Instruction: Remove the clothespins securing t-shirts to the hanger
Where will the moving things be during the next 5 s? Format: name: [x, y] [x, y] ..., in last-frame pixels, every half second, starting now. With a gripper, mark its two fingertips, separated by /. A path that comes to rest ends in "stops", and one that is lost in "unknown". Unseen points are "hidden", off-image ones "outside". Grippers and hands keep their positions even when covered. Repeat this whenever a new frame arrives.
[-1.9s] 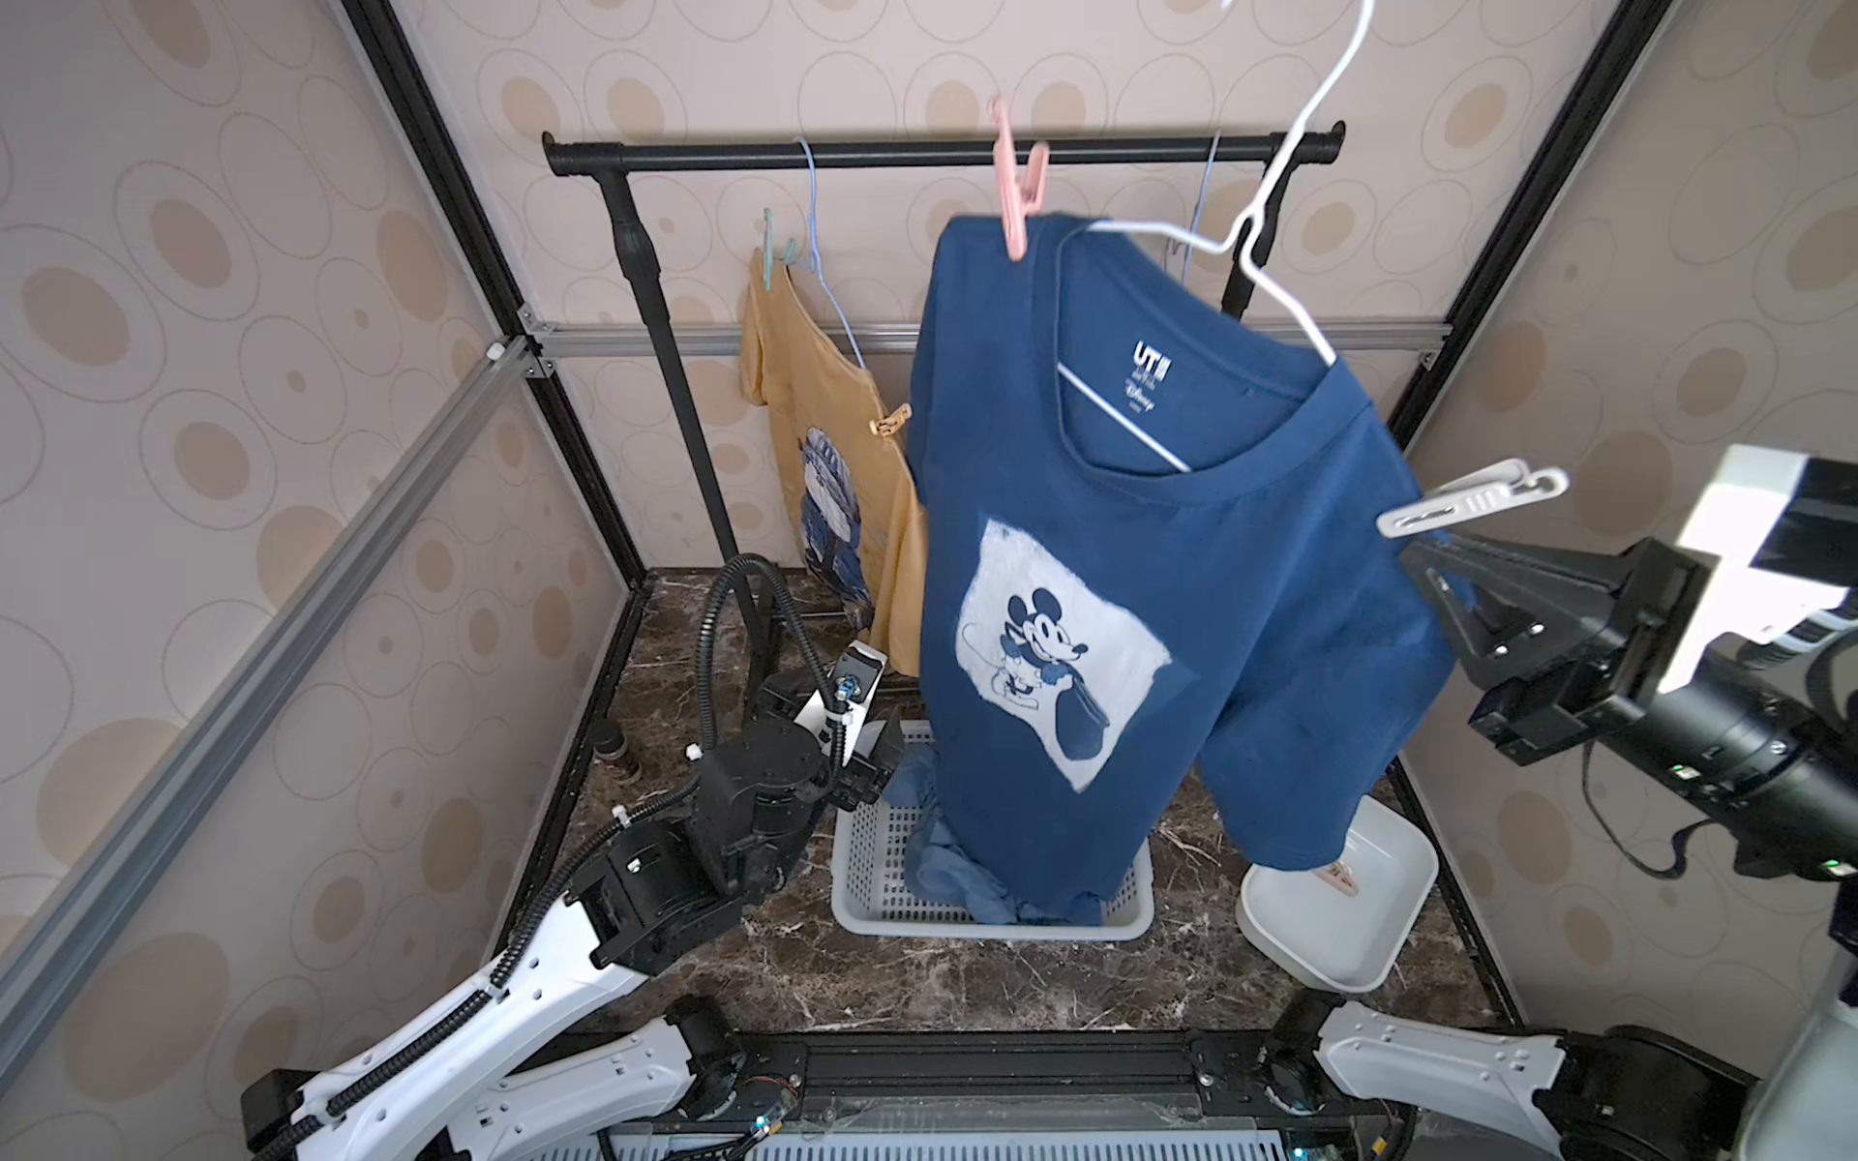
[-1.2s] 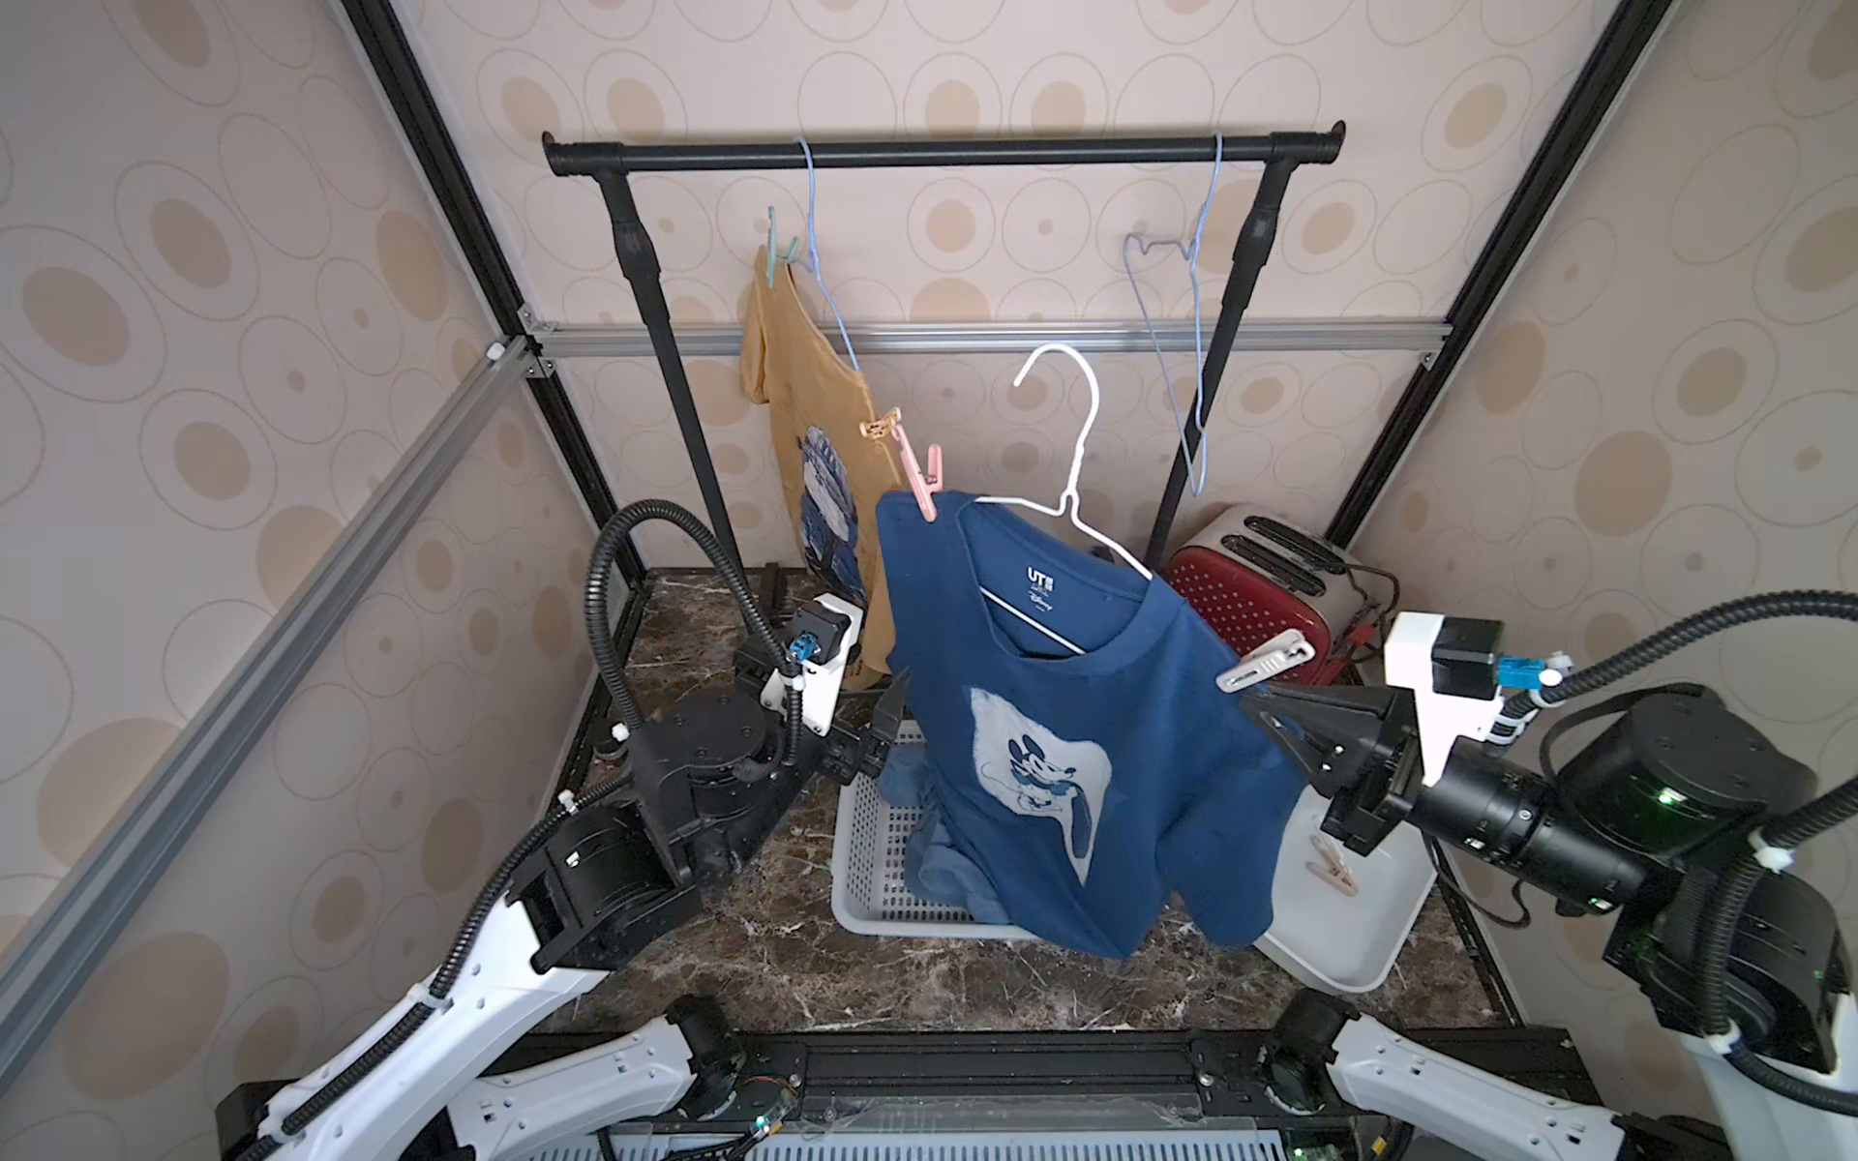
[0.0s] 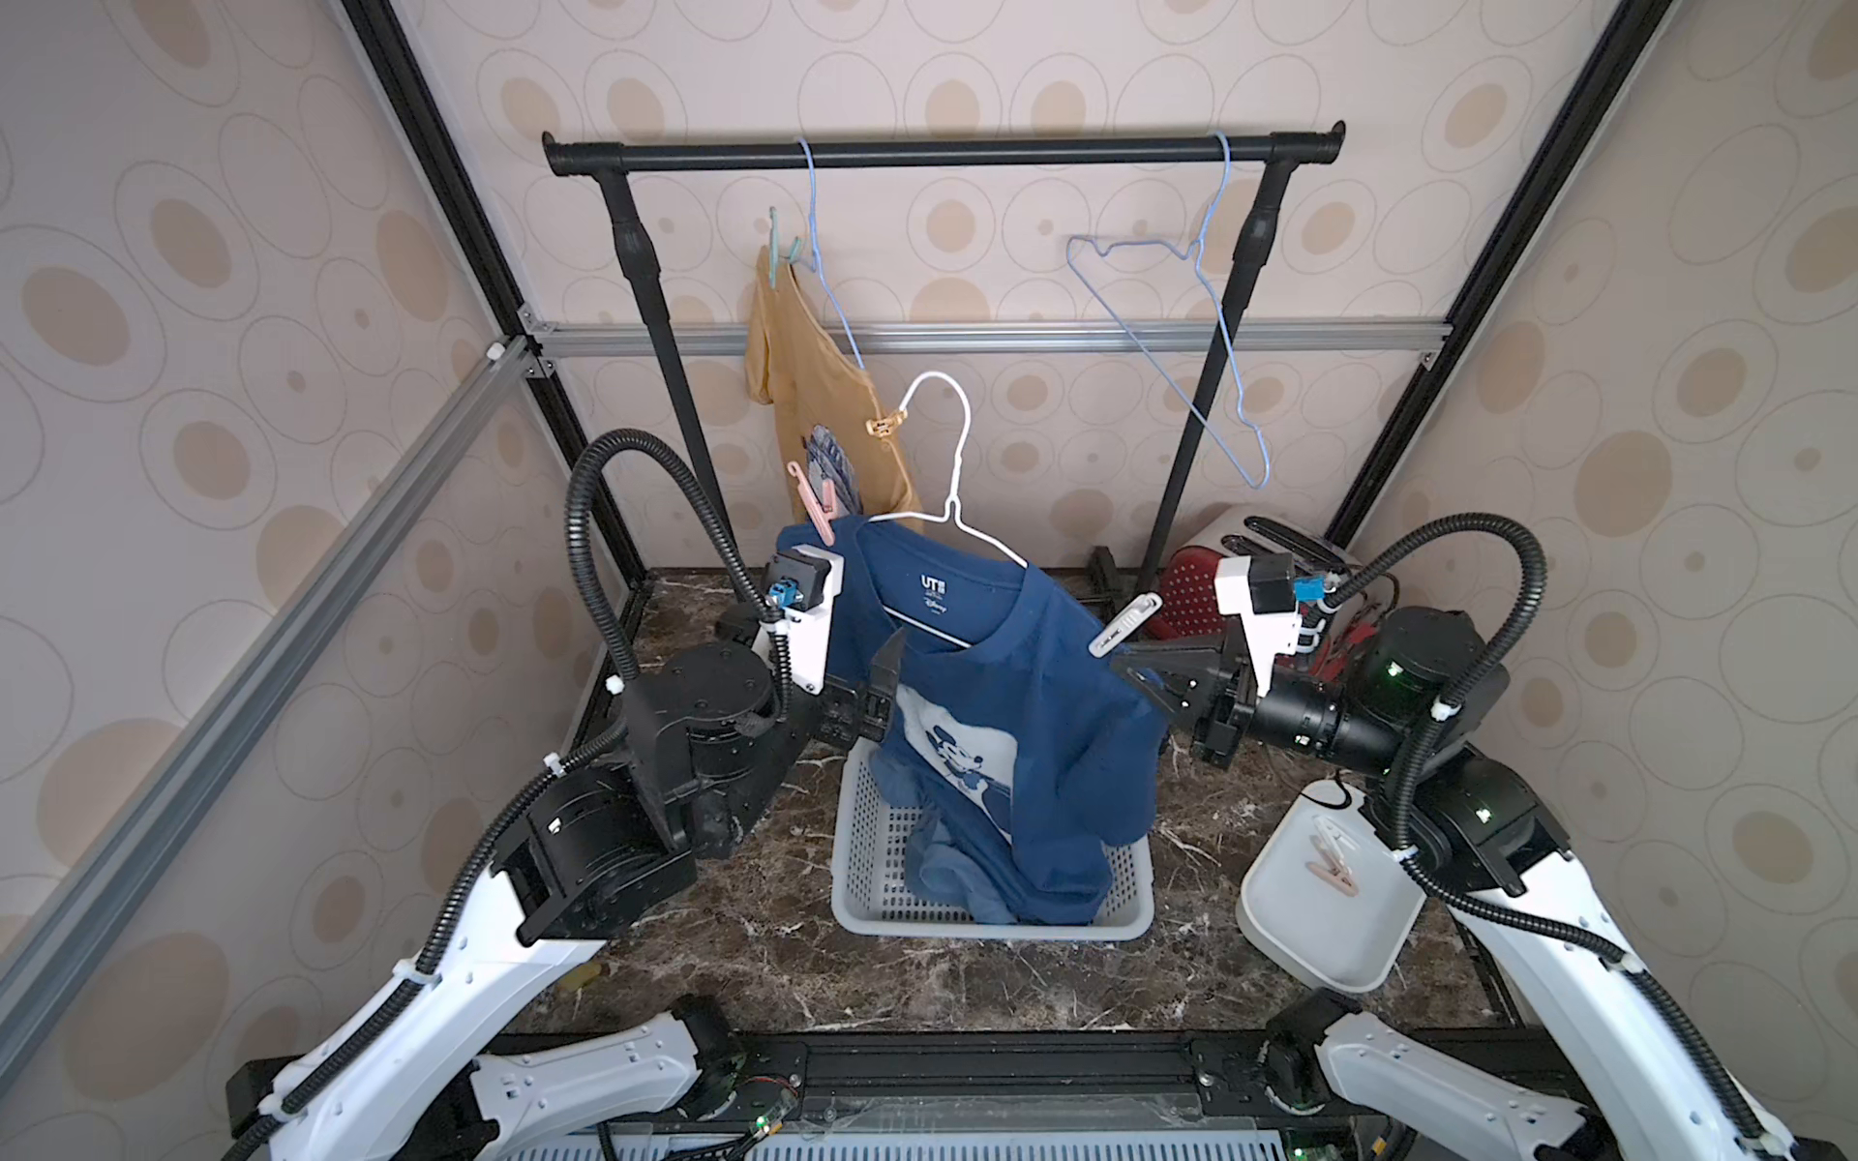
blue printed t-shirt: [993, 705] [1000, 748] [996, 757] [990, 762] [981, 767] [972, 772] [985, 784] stops
white wire hanger: [952, 551] [946, 608] [944, 622] [939, 631] [934, 642] [929, 653] [943, 669] [954, 675] stops
white clothespin: [1124, 624] [1112, 670] [1109, 686] [1101, 698] [1082, 715] [1063, 731] [1064, 749] [1067, 756] [1065, 758] [1065, 758] [1086, 737]
robot's left gripper: [805, 603]/[902, 631] [862, 565]/[946, 589] [891, 557]/[960, 569] [935, 562]/[965, 568] [949, 570]/[951, 571] [934, 588]/[935, 589] [942, 598]/[943, 598] [971, 607]/[973, 607] stops
robot's right gripper: [1114, 656]/[1114, 656] [1103, 703]/[1103, 702] [1108, 713]/[1108, 713] [1109, 720]/[1109, 719] [1104, 720]/[1104, 720] [1098, 745]/[1130, 682] [1121, 731]/[1173, 691] [1089, 743]/[1140, 718] [1059, 745]/[1090, 731] [1059, 754]/[1078, 745] [1072, 741]/[1083, 736]

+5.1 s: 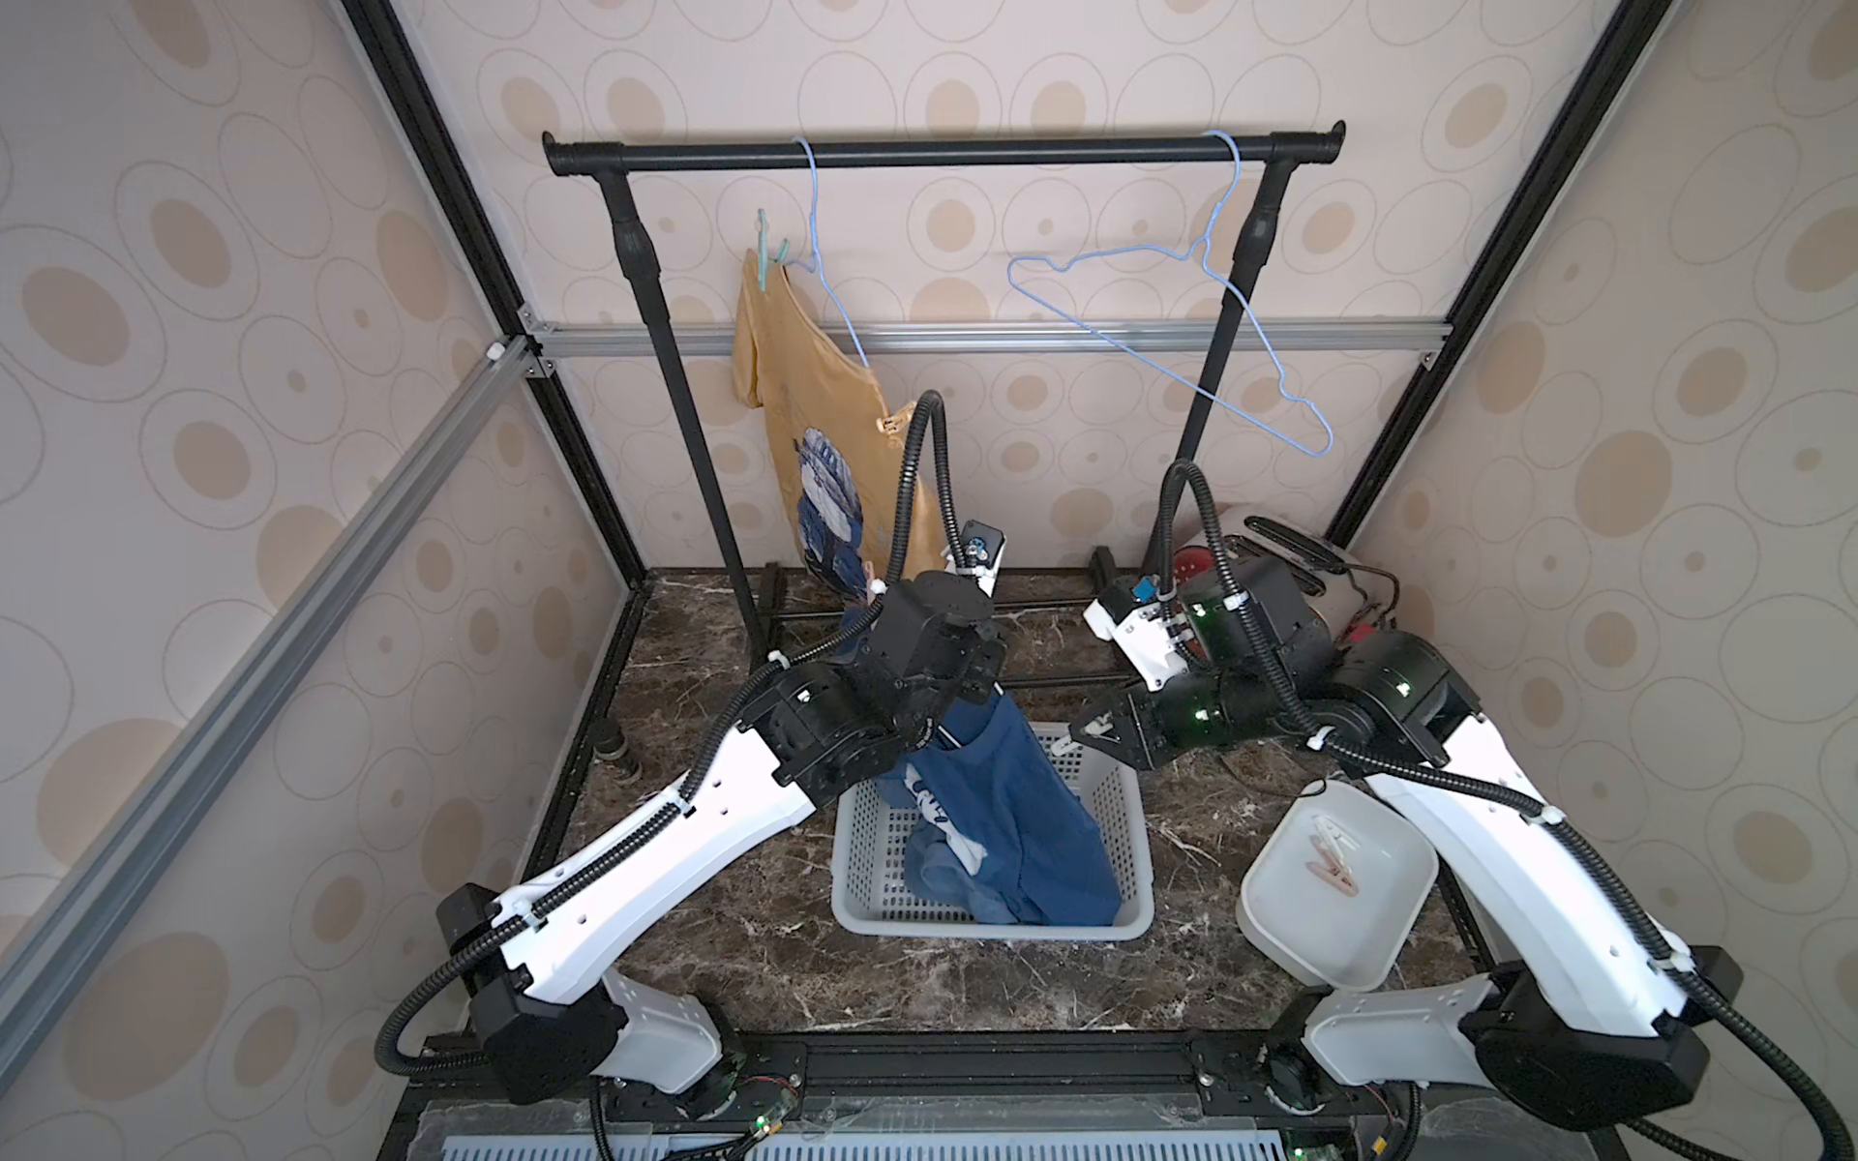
white clothespin: [1092, 731] hidden hidden [1330, 845] [1323, 842] [1312, 839] stops
robot's left gripper: [975, 610]/[976, 610] [978, 611]/[979, 612] [998, 621]/[999, 622] [1004, 625]/[1005, 625] [1008, 626]/[1008, 627] [1012, 628]/[1013, 628] [1009, 624]/[1010, 625] [1009, 608]/[1010, 608] [1018, 597]/[1019, 597] stops
robot's right gripper: [1078, 732]/[1089, 727] [1183, 712]/[1195, 711] [1277, 789]/[1290, 790] [1327, 817]/[1339, 821] [1317, 829]/[1335, 834] [1301, 823]/[1340, 836] [1319, 780]/[1373, 801] [1301, 727]/[1359, 735] [1190, 668]/[1233, 656] [1015, 671]/[1049, 648] [994, 634]/[1013, 623]

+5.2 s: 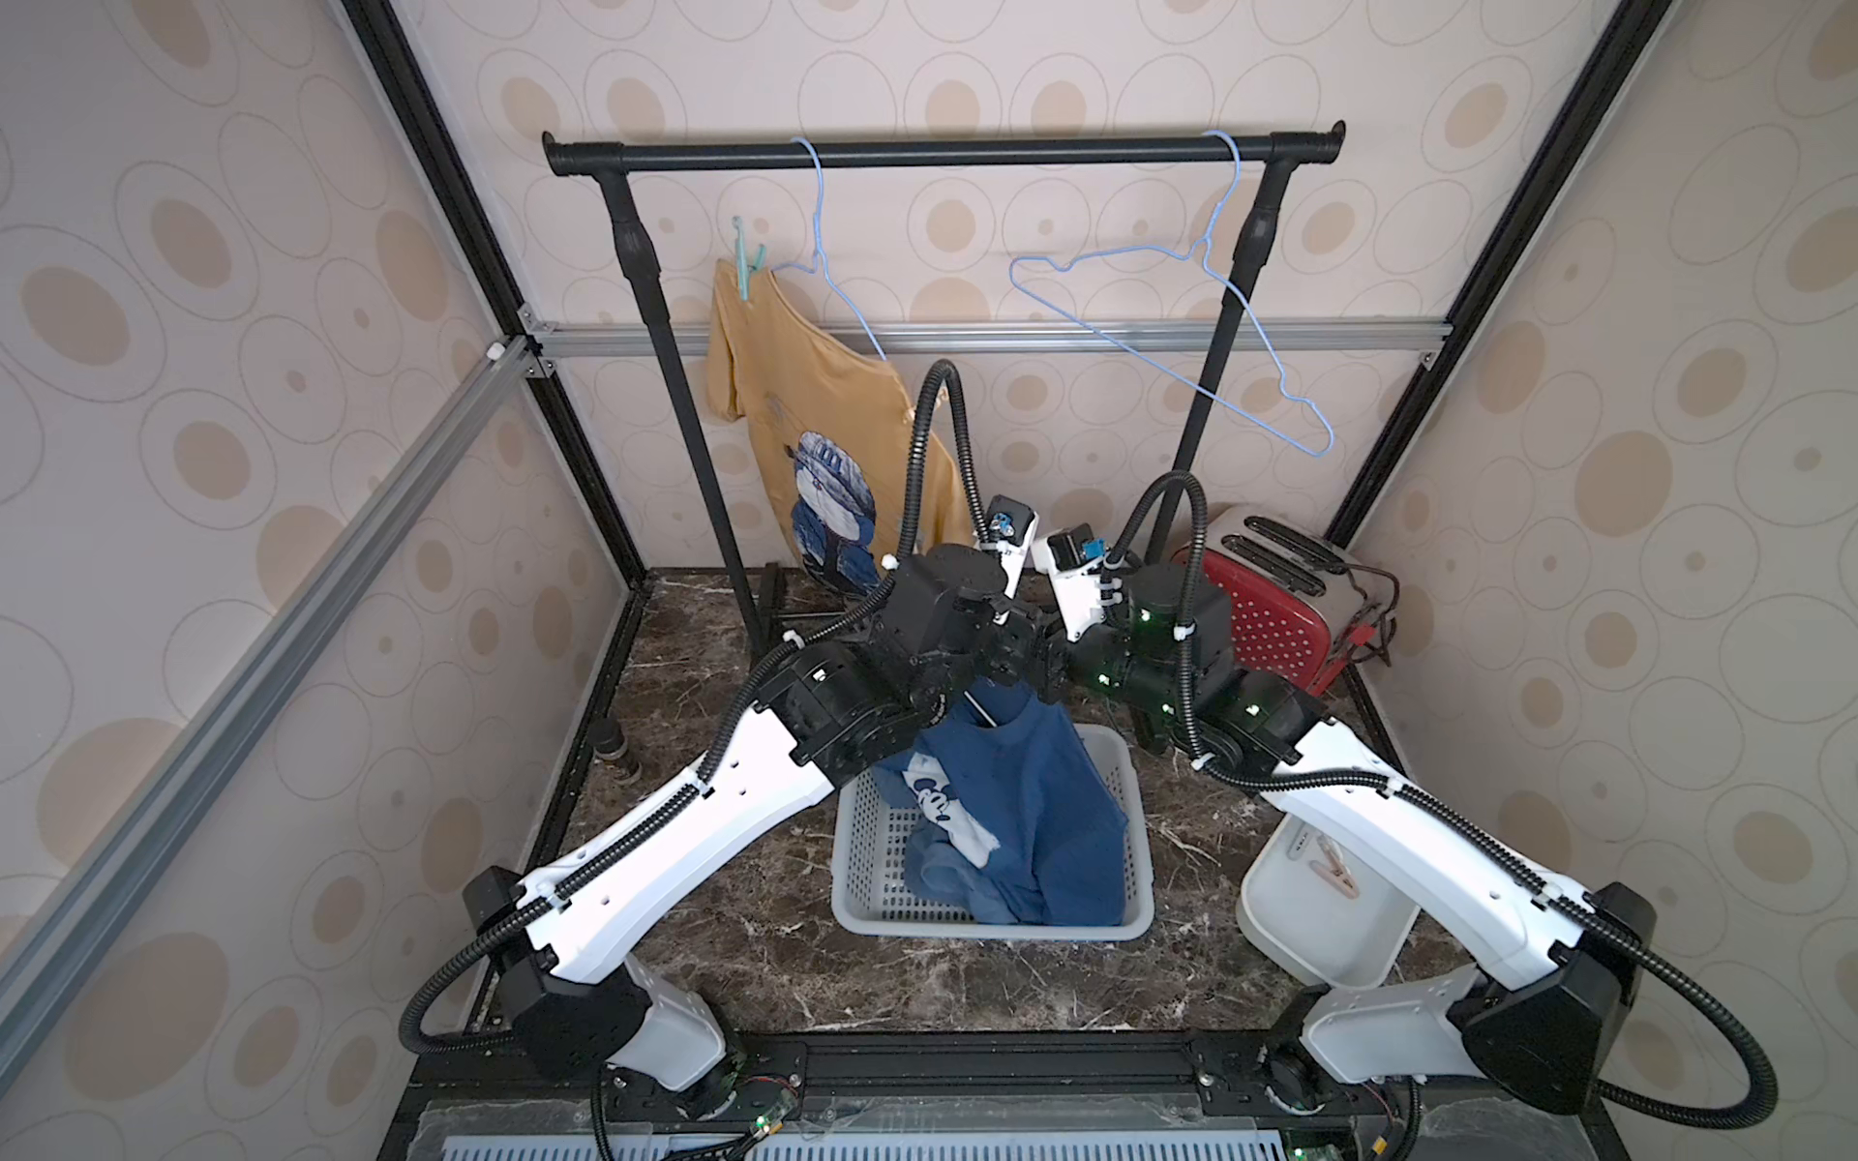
blue printed t-shirt: [1007, 784] [1010, 784] [1012, 785] [1022, 789] [1044, 795] [1067, 801] stops
white wire hanger: [990, 665] [993, 665] [998, 674] [1009, 685] [1027, 700] [1046, 714] [1060, 727] stops
pink clothespin: hidden hidden hidden [889, 655] [906, 673] [922, 691] [934, 708] stops
robot's left gripper: [1014, 592]/[1015, 592] [1004, 587]/[1019, 592] [925, 565]/[987, 587] [791, 573]/[865, 591] [807, 591]/[884, 621] [876, 674]/[933, 762] [893, 687]/[926, 785] [931, 679]/[950, 765] [949, 685]/[960, 765] [948, 666]/[959, 747] [953, 684]/[959, 758]
robot's right gripper: [991, 624]/[1004, 616] [993, 615]/[994, 614] [984, 632]/[985, 631] [1020, 630]/[1021, 629] [1069, 631]/[1070, 629] [1045, 697]/[1045, 696] [1051, 718]/[1051, 717] stops

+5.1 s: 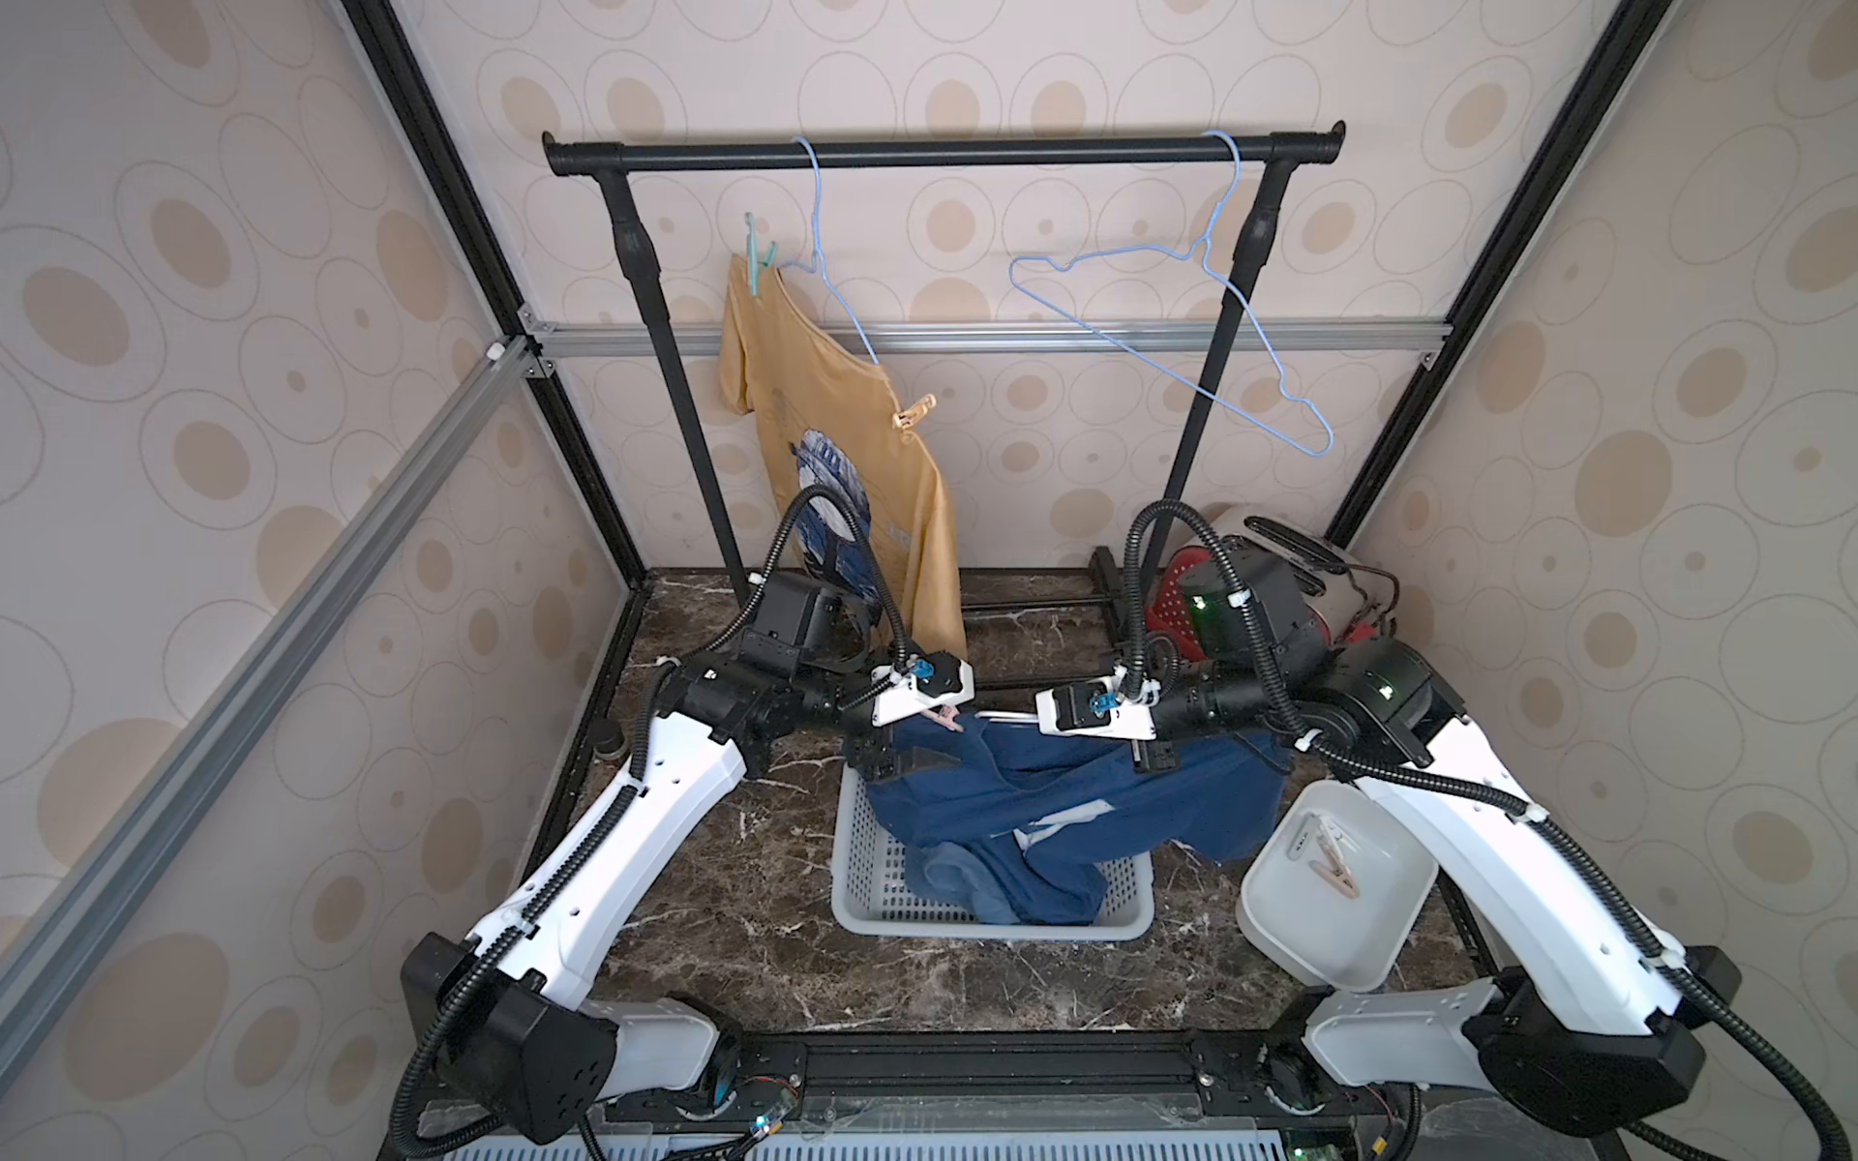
blue printed t-shirt: [1074, 801] [1071, 801] [1071, 801] [1071, 801] [1067, 799] [1057, 784] [1026, 768] [1005, 791] [1011, 802] stops
white wire hanger: [1060, 731] [1057, 729] [1057, 729] [1057, 729] [1055, 728] [1038, 699] [988, 669] [971, 705] [992, 728] [996, 740] [993, 749]
pink clothespin: [941, 714] [941, 714] [941, 711] [940, 711] [932, 709] [901, 705] [863, 741] [869, 768] [893, 755] [906, 726] [909, 717]
robot's left gripper: [951, 686]/[957, 758] [943, 695]/[950, 750] [944, 695]/[949, 729] [941, 703]/[944, 721] [927, 701]/[930, 717] [902, 696]/[906, 712] [860, 743]/[866, 760] [868, 770]/[875, 787] [896, 748]/[904, 758] [902, 724]/[911, 731] [905, 715]/[915, 720]
robot's right gripper: [1051, 723]/[1051, 722] [1051, 721]/[1051, 719] [1052, 721]/[1051, 720] [1052, 723]/[1052, 722] [1053, 726]/[1053, 724] [1040, 685]/[1040, 684] [947, 652]/[947, 650] [948, 698]/[949, 697] [1000, 701]/[1001, 701] [1015, 728]/[1038, 714] [1048, 745]/[1078, 711]

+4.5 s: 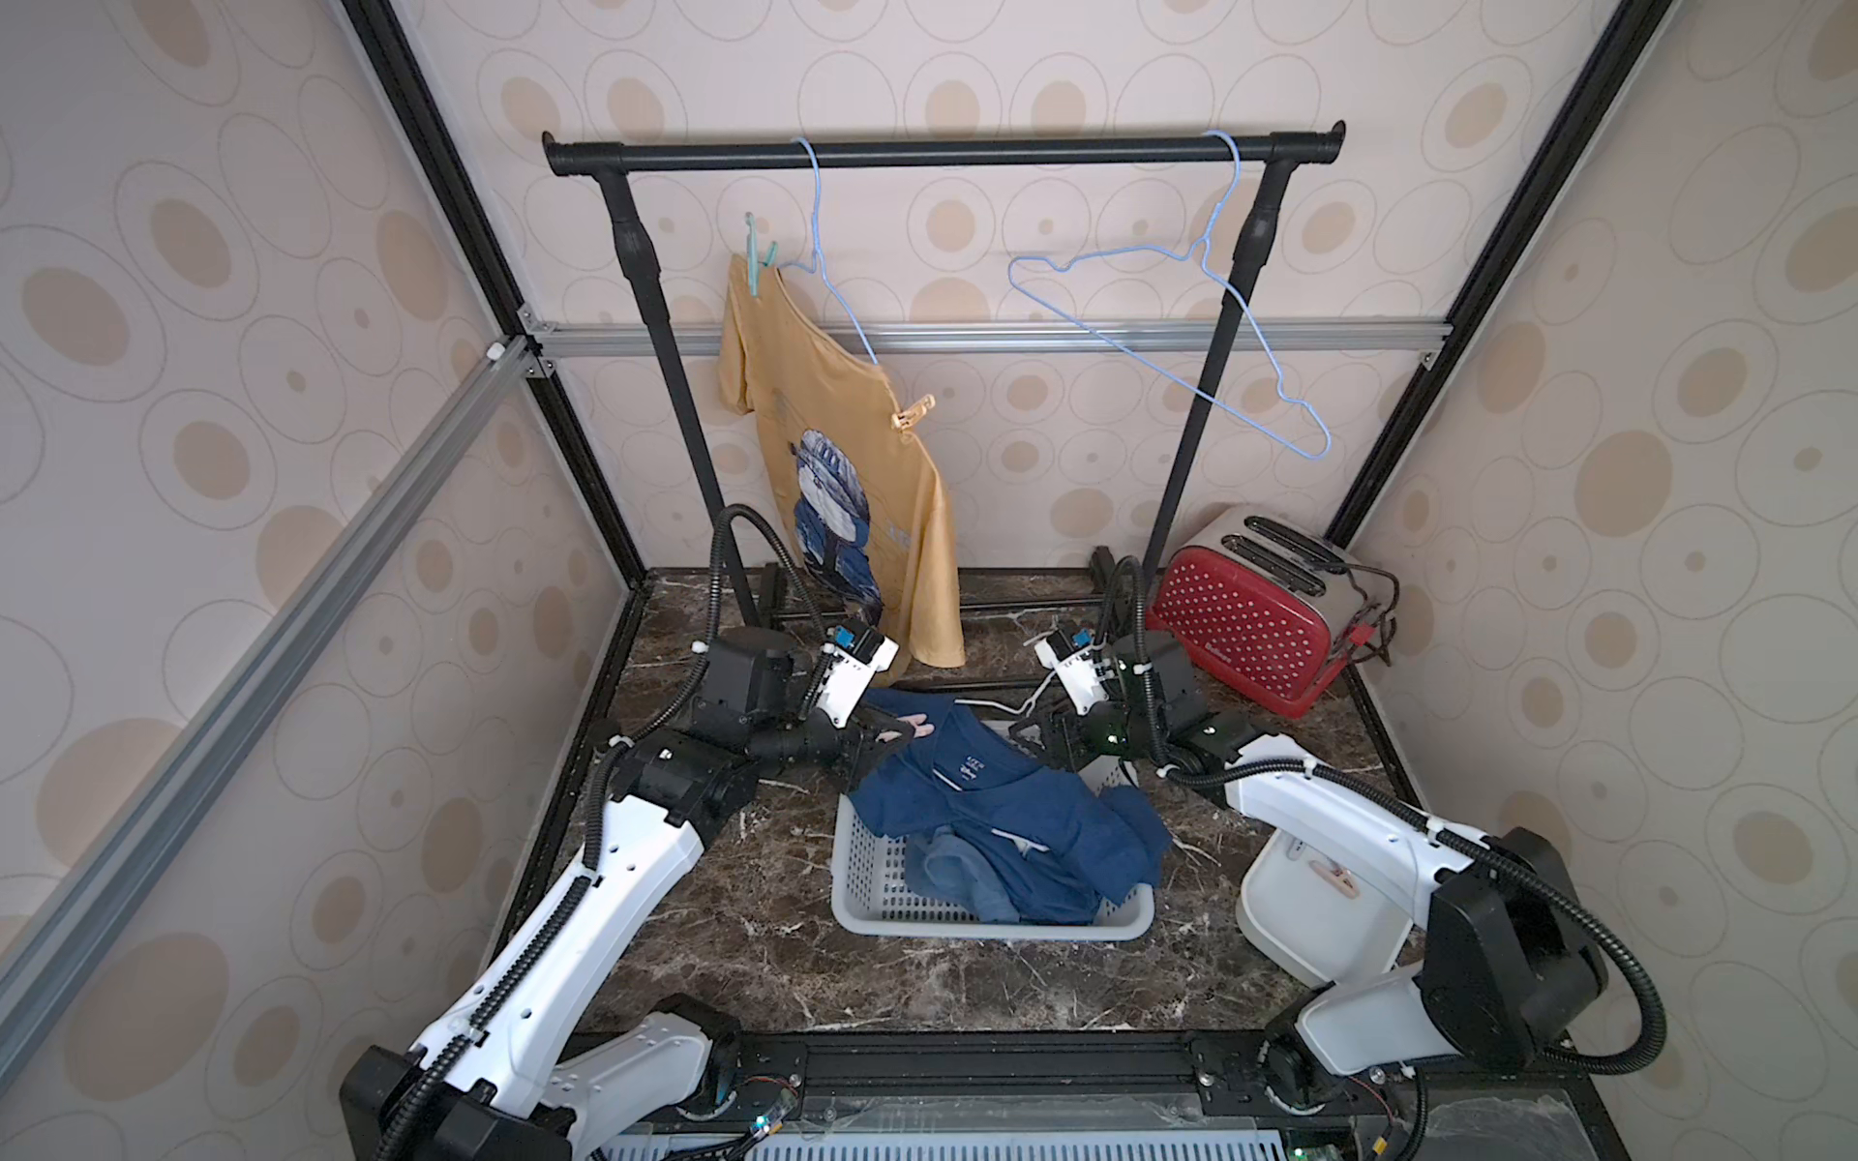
pink clothespin: [906, 726] [909, 717] [912, 717] [909, 720] [905, 723] [904, 723] [920, 723] [1029, 724] hidden hidden hidden
robot's left gripper: [902, 724]/[911, 731] [905, 715]/[915, 720] [910, 715]/[920, 718] [913, 718]/[922, 720] [913, 718]/[923, 720] [903, 717]/[930, 718] [893, 708]/[935, 711] [897, 693]/[939, 699] [940, 708]/[982, 724] [957, 714]/[999, 733] [959, 715]/[1002, 735]
robot's right gripper: [1015, 728]/[1038, 714] [1048, 745]/[1078, 711] [959, 754]/[975, 705] [930, 731]/[938, 698] [924, 726]/[930, 704] [924, 720]/[926, 710] [940, 724]/[943, 714] [1033, 728]/[1037, 719] [1199, 738]/[1205, 731] [1301, 801]/[1309, 796] [1328, 850]/[1335, 846]

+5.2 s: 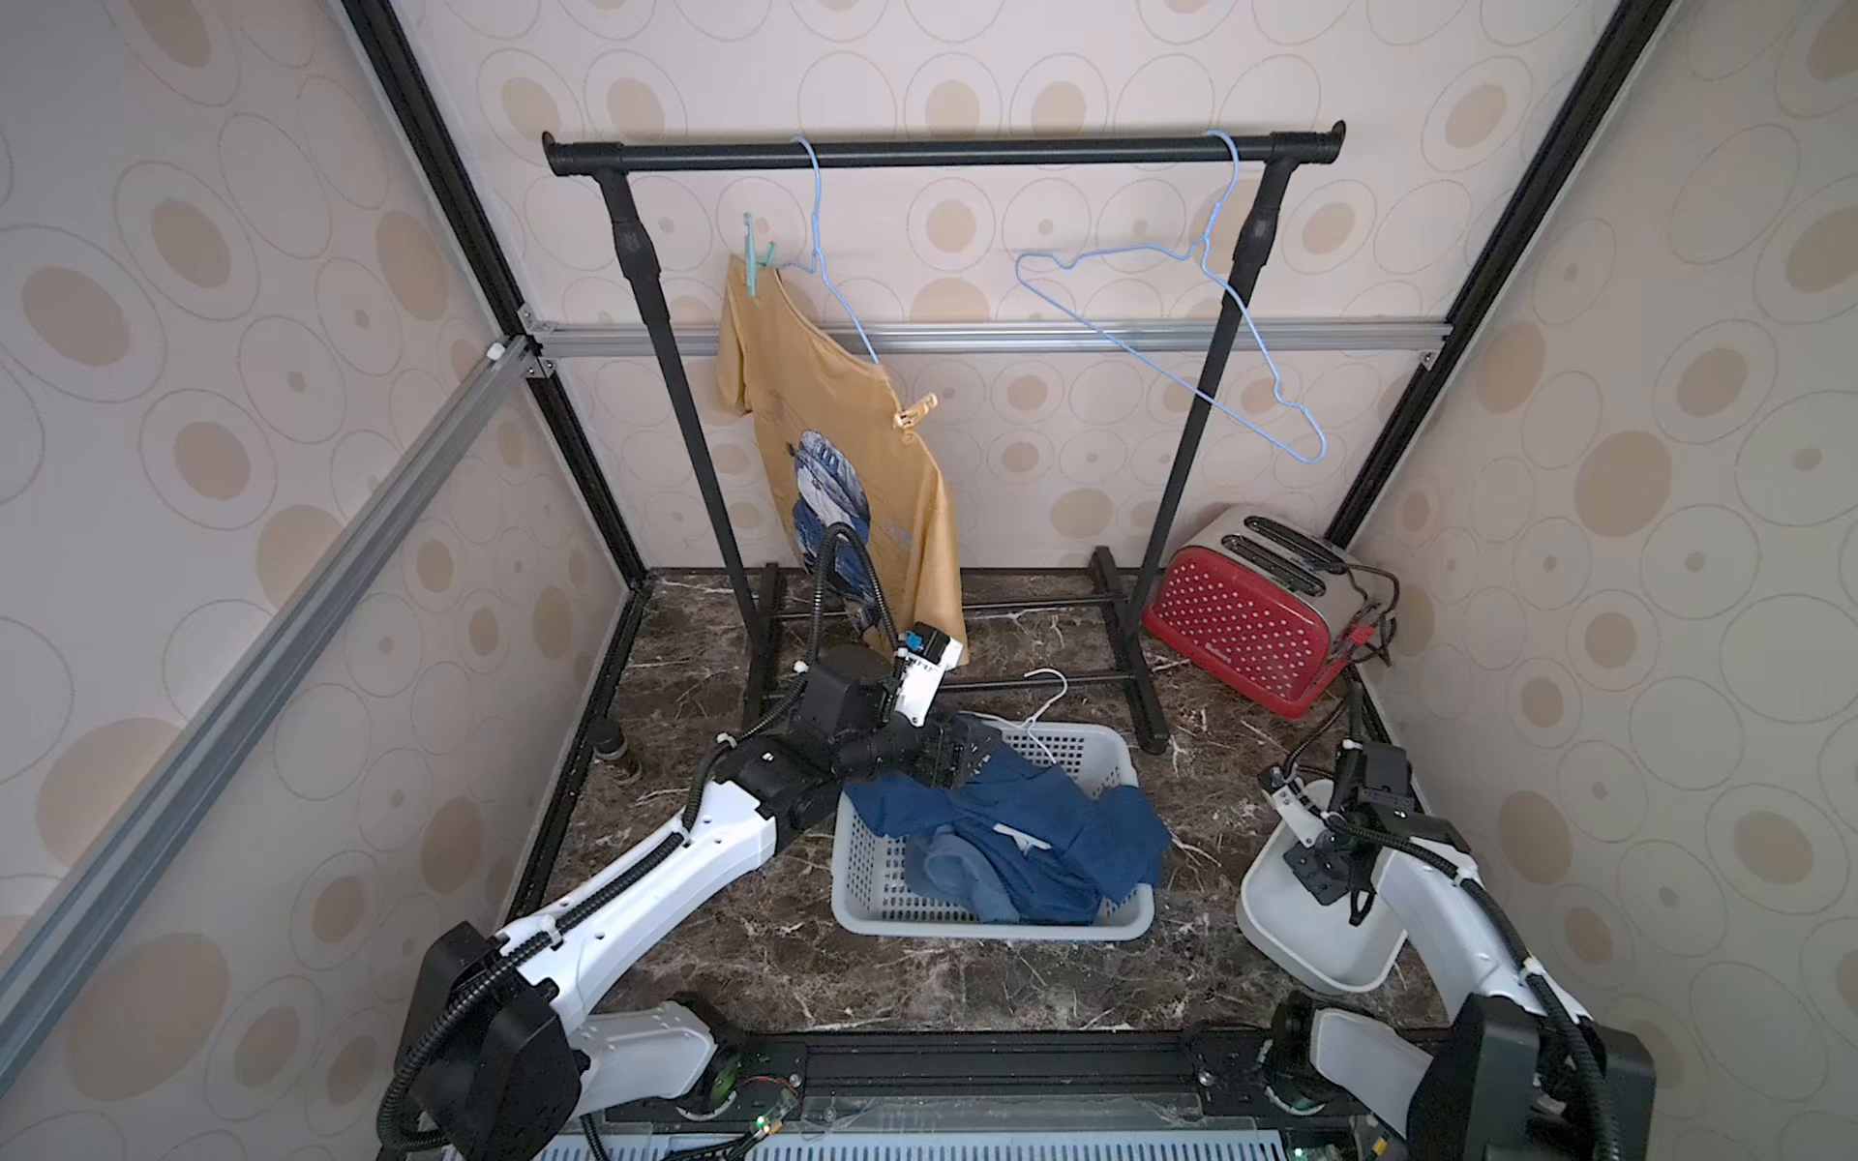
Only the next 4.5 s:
white wire hanger: [1004, 749] [1004, 749] [1004, 749] [1004, 748] [1004, 747] [1004, 746] [1003, 741] [998, 717] [997, 706] [1008, 698]
robot's left gripper: [958, 716]/[1001, 736] [956, 717]/[1000, 737] [951, 720]/[997, 742] [938, 727]/[985, 751] [901, 748]/[952, 771] [893, 752]/[946, 774] [890, 753]/[944, 774] [884, 757]/[939, 778] [877, 755]/[932, 778] [858, 735]/[920, 769]
robot's right gripper: [1322, 860]/[1330, 855] [1309, 872]/[1337, 853] [1287, 742]/[1336, 716] [1121, 726]/[1172, 711] [1069, 744]/[1116, 745] [1030, 748]/[1073, 756] [999, 736]/[1032, 743] [981, 700]/[1002, 708] [974, 689]/[975, 690] [1000, 691]/[1001, 691]

